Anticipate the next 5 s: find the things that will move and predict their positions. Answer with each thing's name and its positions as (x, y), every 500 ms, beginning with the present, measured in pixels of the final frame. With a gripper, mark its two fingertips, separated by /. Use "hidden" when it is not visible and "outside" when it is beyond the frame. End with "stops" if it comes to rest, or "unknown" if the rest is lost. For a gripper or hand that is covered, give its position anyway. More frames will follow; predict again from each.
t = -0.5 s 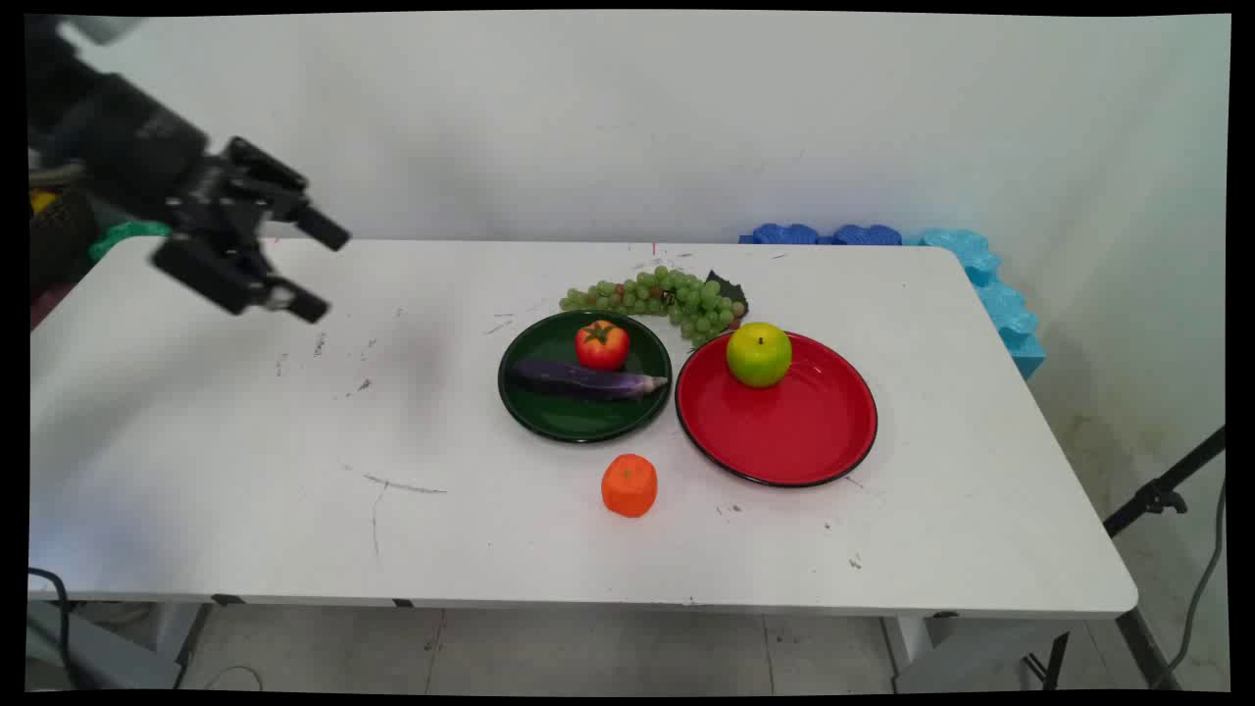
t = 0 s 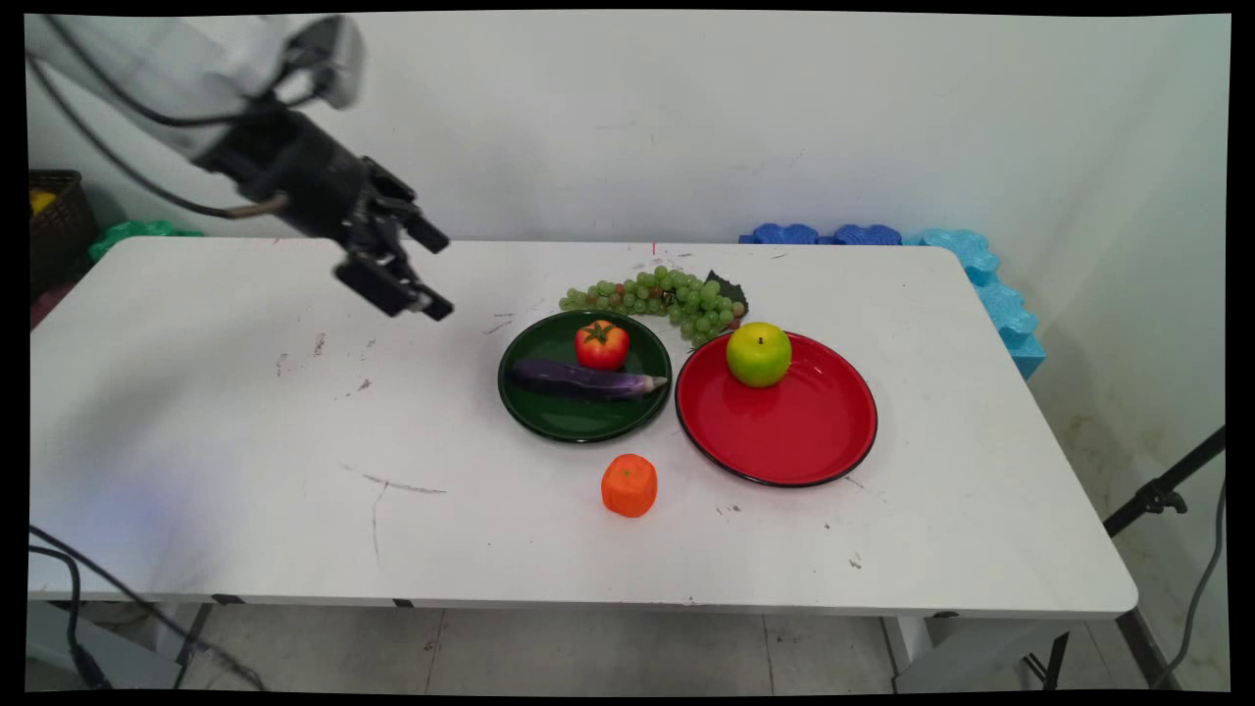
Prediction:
purple eggplant: (586, 380) (586, 380) (586, 380) (586, 380) (586, 380) (593, 390) (606, 380) (626, 378) (633, 414) (618, 483) (627, 514)
black robot gripper: (447, 312)/(443, 247) (481, 341)/(484, 277) (512, 369)/(522, 305) (531, 385)/(540, 331) (549, 402)/(559, 357) (552, 402)/(559, 373) (565, 393)/(571, 369) (579, 396)/(584, 371) (580, 431)/(586, 404) (565, 504)/(573, 475) (575, 537)/(580, 508)

